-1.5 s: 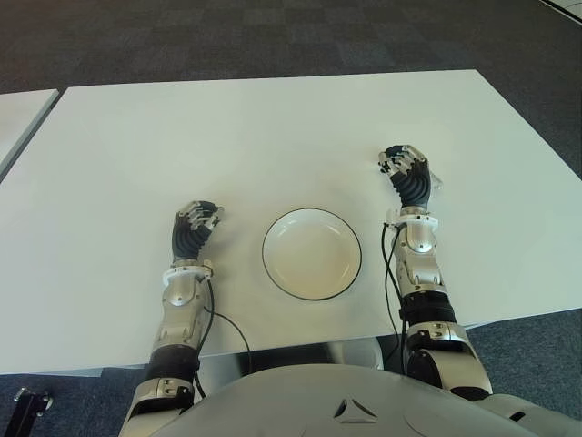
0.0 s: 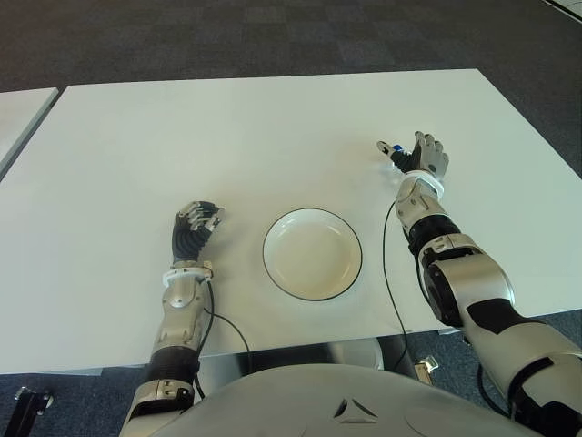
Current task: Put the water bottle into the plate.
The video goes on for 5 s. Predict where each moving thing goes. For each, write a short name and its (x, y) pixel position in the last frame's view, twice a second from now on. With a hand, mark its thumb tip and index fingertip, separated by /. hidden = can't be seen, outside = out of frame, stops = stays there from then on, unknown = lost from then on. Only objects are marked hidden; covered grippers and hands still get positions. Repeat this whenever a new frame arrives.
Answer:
clear water bottle with blue cap: (415, 174) (412, 174) (408, 175) (408, 178) (406, 178) (406, 178) (408, 169) (408, 162) (408, 155) (407, 147) (394, 147)
right robot hand: (379, 144)/(417, 133) (379, 158)/(415, 146) (378, 173)/(412, 159) (380, 179)/(416, 164) (381, 189)/(417, 168) (385, 190)/(423, 167) (384, 178)/(427, 165) (397, 162)/(416, 156) (411, 147)/(405, 147) (425, 131)/(394, 137) (399, 147)/(376, 137)

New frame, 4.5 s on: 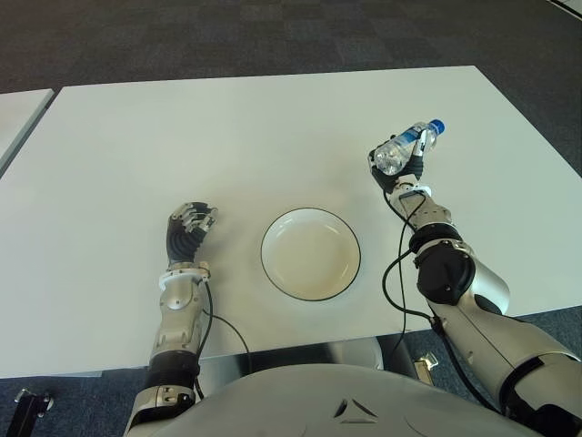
clear water bottle with blue cap: (407, 147) (394, 147) (380, 146) (362, 153) (328, 187) (319, 198) (318, 204) (315, 214) (309, 233) (304, 256) (300, 273)
right robot hand: (425, 131)/(394, 137) (399, 147)/(376, 137) (373, 162)/(359, 137) (347, 183)/(340, 142) (319, 222)/(319, 164) (313, 232)/(315, 175) (314, 235)/(316, 182) (312, 244)/(313, 192) (310, 262)/(307, 212) (308, 286)/(298, 235) (310, 304)/(290, 251)

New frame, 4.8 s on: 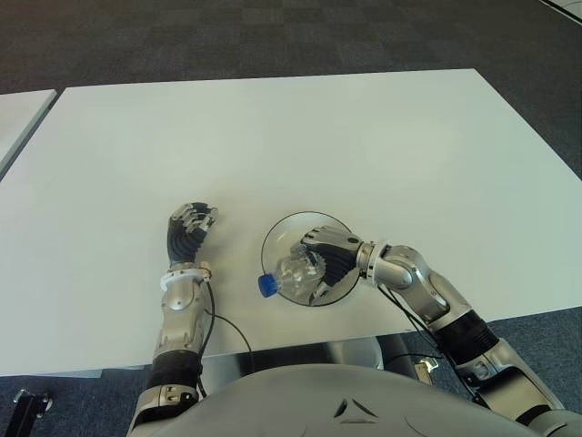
clear water bottle with blue cap: (301, 270) (299, 277) (298, 280) (296, 281) (296, 279) (296, 278) (298, 279) (304, 276) (309, 262) (308, 247) (308, 249)
right robot hand: (310, 302)/(292, 249) (309, 306)/(288, 254) (306, 313)/(283, 256) (302, 315)/(267, 251) (299, 311)/(267, 248) (296, 307)/(267, 244) (294, 302)/(268, 239) (290, 296)/(270, 234) (289, 291)/(271, 230) (290, 290)/(273, 228) (292, 275)/(281, 212)

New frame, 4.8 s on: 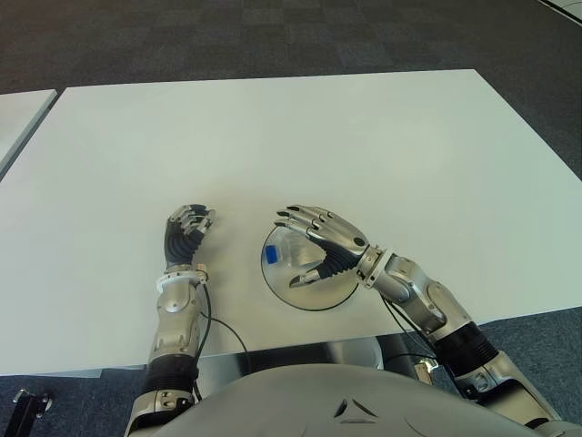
right robot hand: (290, 285)/(275, 223) (295, 261)/(292, 195) (305, 235)/(317, 166) (328, 208)/(356, 149) (349, 194)/(377, 154) (356, 196)/(372, 164) (358, 201)/(372, 175) (358, 203)/(374, 183) (361, 202)/(374, 190) (362, 200)/(373, 191) (364, 198)/(372, 192)

